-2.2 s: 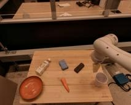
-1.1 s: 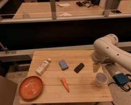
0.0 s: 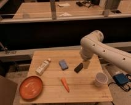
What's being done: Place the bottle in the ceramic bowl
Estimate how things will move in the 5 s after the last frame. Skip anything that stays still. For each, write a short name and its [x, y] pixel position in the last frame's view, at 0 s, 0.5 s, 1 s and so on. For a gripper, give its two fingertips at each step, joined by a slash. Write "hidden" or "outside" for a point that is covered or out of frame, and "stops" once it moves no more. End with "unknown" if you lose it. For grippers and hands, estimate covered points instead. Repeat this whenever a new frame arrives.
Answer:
robot's right gripper: [84, 68]/[78, 54] [79, 67]/[72, 54] [73, 66]/[66, 54] [69, 66]/[61, 53] [67, 65]/[59, 53] [64, 64]/[55, 53] [62, 64]/[53, 53] [60, 63]/[50, 54] [58, 63]/[48, 55] [57, 63]/[46, 55] [55, 64]/[44, 57]

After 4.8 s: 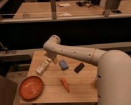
robot's right gripper: [55, 64]/[44, 56] [54, 64]/[43, 58] [53, 65]/[42, 59] [52, 66]/[40, 60] [52, 67]/[40, 62] [51, 67]/[40, 62] [51, 68]/[39, 63] [50, 68]/[39, 63] [50, 68]/[38, 63] stops

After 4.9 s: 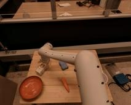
white plastic bottle: [43, 67] [43, 67] [43, 67] [43, 67] [43, 67] [42, 67] [42, 67] [42, 69] [42, 69] [42, 72] [42, 75]
orange ceramic bowl: [31, 88] [31, 88] [31, 88] [31, 88] [31, 88] [31, 88] [31, 88] [31, 88] [31, 88] [30, 90] [29, 92]
robot's right gripper: [49, 68]/[38, 63] [49, 68]/[38, 63] [49, 68]/[38, 63] [48, 67]/[38, 63] [47, 67]/[39, 64] [46, 67]/[39, 64] [43, 65]/[42, 64] [42, 65]/[42, 65] [42, 66]/[41, 66] [42, 68]/[41, 68] [41, 70]/[40, 70]

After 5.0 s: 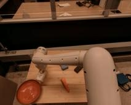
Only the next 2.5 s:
white plastic bottle: [42, 75] [41, 76] [40, 76] [38, 77] [37, 77] [35, 78]
robot's right gripper: [41, 70]/[40, 70] [40, 71]/[39, 71] [39, 72]/[38, 72] [37, 72]/[36, 72] [35, 72]/[34, 72] [34, 73]/[33, 73]

